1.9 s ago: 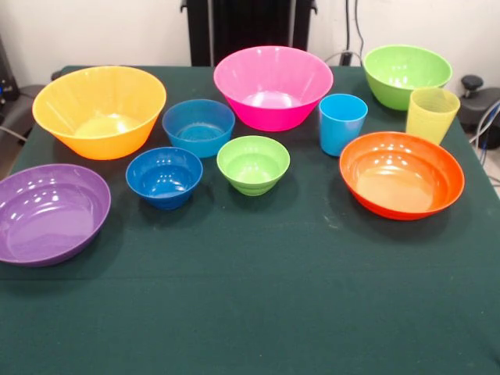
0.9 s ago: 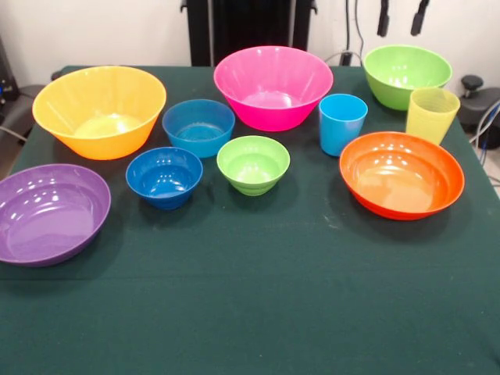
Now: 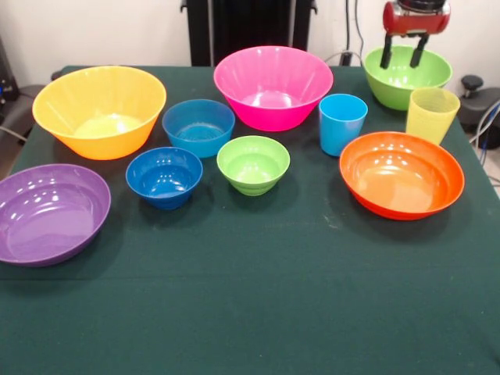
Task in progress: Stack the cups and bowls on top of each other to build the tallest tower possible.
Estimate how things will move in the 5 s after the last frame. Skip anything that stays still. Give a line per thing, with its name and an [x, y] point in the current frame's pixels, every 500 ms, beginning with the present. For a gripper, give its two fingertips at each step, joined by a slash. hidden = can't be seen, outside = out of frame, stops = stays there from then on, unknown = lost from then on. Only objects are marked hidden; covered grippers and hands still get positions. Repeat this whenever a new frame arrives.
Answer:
large green bowl: [406, 77] [406, 77] [382, 81] [367, 84] [367, 84] [371, 84] stops
gripper: [413, 66]/[391, 67] [402, 79]/[380, 79] [378, 88]/[356, 87] [363, 91]/[340, 90] [379, 91]/[357, 91] [403, 89]/[380, 89] [412, 76]/[388, 77] [414, 68]/[389, 68] [411, 86]/[386, 86] [402, 95]/[376, 95] [368, 92]/[342, 91]

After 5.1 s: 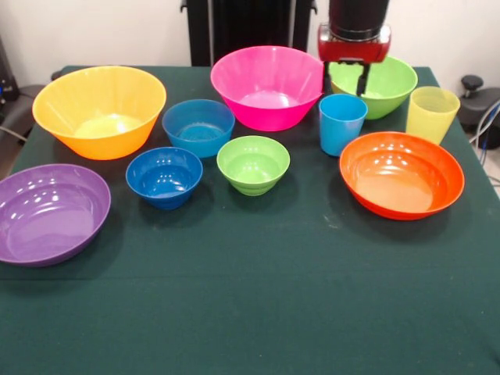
blue cup: [342, 124] [345, 121] [353, 121] [347, 134] [346, 134] [339, 130] [337, 137] [342, 143] stops
large pink bowl: [270, 87] [269, 87] [277, 80] [279, 82] [267, 81] [262, 84] stops
gripper: [362, 94]/[336, 92] [355, 97]/[331, 96] [360, 119]/[335, 119] [360, 127]/[336, 126] [360, 110]/[335, 110] [359, 100]/[334, 99] [353, 129]/[329, 128] [352, 139]/[329, 138] [352, 140]/[330, 138] [353, 140]/[331, 137] [350, 140]/[329, 134]

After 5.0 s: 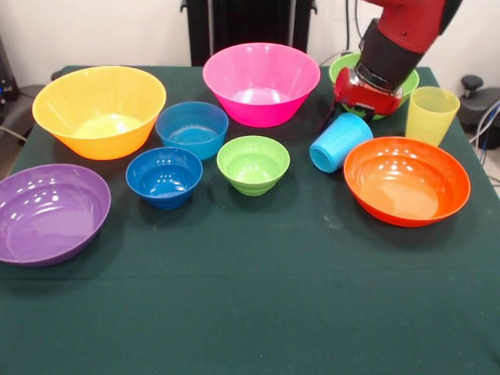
blue cup: [341, 142] [340, 141] [347, 156] [353, 170] [349, 171] [333, 169] [285, 171] [230, 179] [210, 194] [251, 199] [300, 194]
shallow orange bowl: [407, 181] [407, 181] [419, 190] [434, 200] [435, 201] [443, 205] stops
small green bowl: [253, 165] [253, 165] [253, 165] [253, 165] [253, 165] [251, 165] [233, 160] [206, 144] [211, 143] [214, 149] [215, 151]
translucent blue bowl: [192, 130] [192, 130] [192, 130] [192, 130] [192, 130] [192, 130] [192, 128] [189, 118] stops
small dark blue bowl: [164, 177] [164, 177] [164, 177] [164, 177] [164, 177] [164, 177] [159, 176] [137, 172] stops
gripper: [350, 140]/[329, 134] [344, 142]/[324, 133] [353, 167]/[330, 157] [355, 178]/[331, 168] [338, 173]/[331, 169] [317, 166]/[317, 166] [268, 166]/[268, 166] [207, 174]/[207, 174] [190, 189]/[190, 189] [228, 198]/[228, 198] [292, 190]/[292, 190]

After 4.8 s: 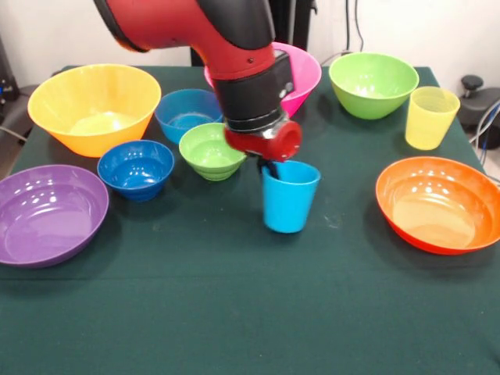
blue cup: [290, 196] [316, 191] [306, 191] [302, 191] [311, 199] [315, 203] [304, 199] [274, 195] [253, 191] [248, 198] [248, 208]
gripper: [274, 193]/[274, 193] [301, 189]/[301, 189] [292, 192]/[292, 192] [287, 191]/[287, 191] [296, 195]/[296, 195] [301, 202]/[301, 202] [287, 200]/[287, 200] [254, 190]/[254, 190] [234, 185]/[234, 185] [225, 199]/[225, 199] [225, 208]/[225, 208]

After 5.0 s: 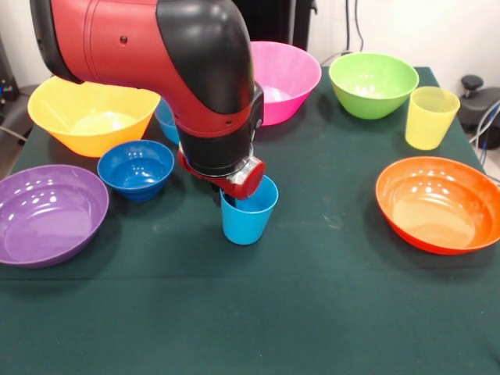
blue cup: [248, 208] [248, 216] [253, 222] [257, 225] [258, 225] [259, 225] [259, 225] [259, 225] [257, 224] [258, 220] [259, 216]
gripper: [225, 208]/[225, 208] [225, 216]/[225, 216] [233, 222]/[233, 222] [239, 222]/[239, 222] [240, 222]/[240, 222] [240, 221]/[240, 221] [240, 221]/[240, 221] [240, 221]/[240, 221] [252, 227]/[230, 214] [258, 220]/[236, 207] [261, 217]/[239, 204]

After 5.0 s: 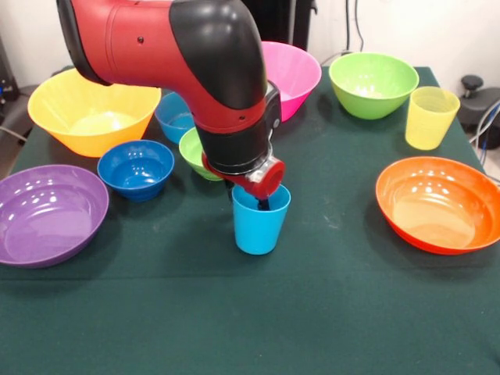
gripper: [261, 217]/[239, 204] [253, 212]/[231, 199] [233, 210]/[211, 197] [233, 194]/[211, 180] [232, 149]/[210, 137] [217, 131]/[197, 119] [218, 143]/[198, 132] [239, 149]/[218, 139] [213, 147]/[193, 136] [186, 142]/[167, 130] [176, 142]/[157, 130]

